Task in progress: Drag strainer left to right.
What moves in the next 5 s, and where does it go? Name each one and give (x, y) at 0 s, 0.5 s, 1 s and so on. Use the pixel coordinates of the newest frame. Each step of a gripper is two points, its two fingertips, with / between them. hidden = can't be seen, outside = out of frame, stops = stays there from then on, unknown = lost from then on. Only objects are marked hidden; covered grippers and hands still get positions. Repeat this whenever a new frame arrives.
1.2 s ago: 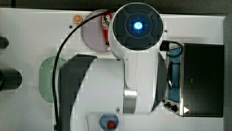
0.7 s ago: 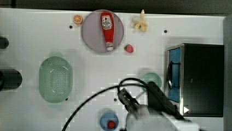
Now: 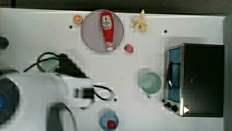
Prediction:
green oval strainer: (56, 79) (56, 79) (56, 79) (56, 79) (56, 78) (60, 78) (72, 78) (89, 77) (106, 77) (117, 78) (126, 80)
gripper: (89, 95)/(73, 77) (55, 94)/(46, 78) (52, 90)/(49, 74) (59, 89)/(58, 74) (69, 86)/(69, 72) (73, 88)/(73, 74) (83, 85)/(84, 70) (102, 83)/(104, 69) (116, 83)/(117, 69) (129, 87)/(130, 72) (136, 85)/(134, 70)

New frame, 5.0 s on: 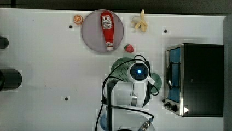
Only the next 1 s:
gripper: (136, 86)/(134, 71) (134, 83)/(125, 69) (133, 85)/(119, 67)

